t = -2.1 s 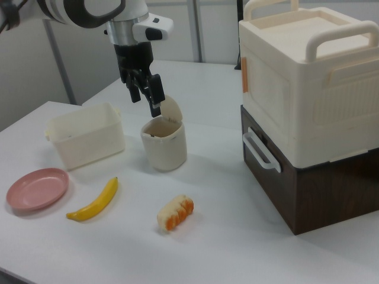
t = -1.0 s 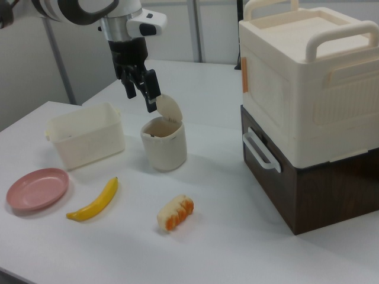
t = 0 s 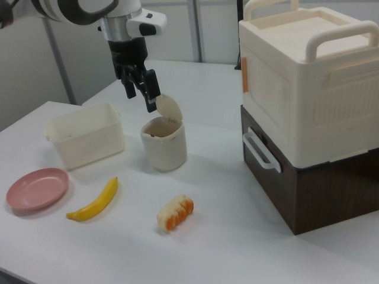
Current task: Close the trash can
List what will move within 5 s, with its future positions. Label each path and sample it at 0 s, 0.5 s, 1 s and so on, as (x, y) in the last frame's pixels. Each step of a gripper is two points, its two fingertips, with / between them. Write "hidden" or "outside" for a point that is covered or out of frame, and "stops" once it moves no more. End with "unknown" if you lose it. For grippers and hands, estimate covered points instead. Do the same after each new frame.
gripper: (152, 110)/(134, 98) (152, 110)/(134, 98) (152, 110)/(134, 98) (152, 110)/(134, 98) (152, 110)/(134, 98) (152, 109)/(133, 97) (153, 109)/(135, 96) (152, 109)/(133, 97) (153, 105)/(132, 95) (162, 85)/(140, 78) (174, 79)/(155, 76)

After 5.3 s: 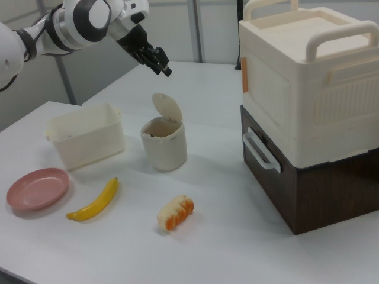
white trash can lid: (167, 108) (167, 108) (167, 108) (167, 108) (166, 110) (164, 114) (163, 119) (163, 125) stops
gripper: (170, 73)/(160, 72) (169, 83)/(168, 83) (172, 87)/(172, 87) (173, 96)/(172, 96) (170, 100)/(170, 100) (172, 113)/(172, 113) (172, 119)/(172, 119) (162, 124)/(162, 124) (161, 128)/(161, 128) (160, 125)/(160, 125) (147, 106)/(147, 106)

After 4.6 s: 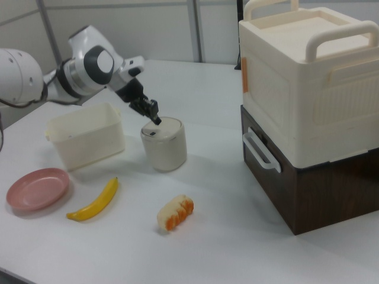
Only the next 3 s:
gripper: (160, 123)/(159, 123) (144, 103)/(144, 103) (122, 96)/(118, 95) (129, 97)/(103, 90) (125, 96)/(98, 89) (124, 96)/(98, 89) (128, 97)/(102, 90)

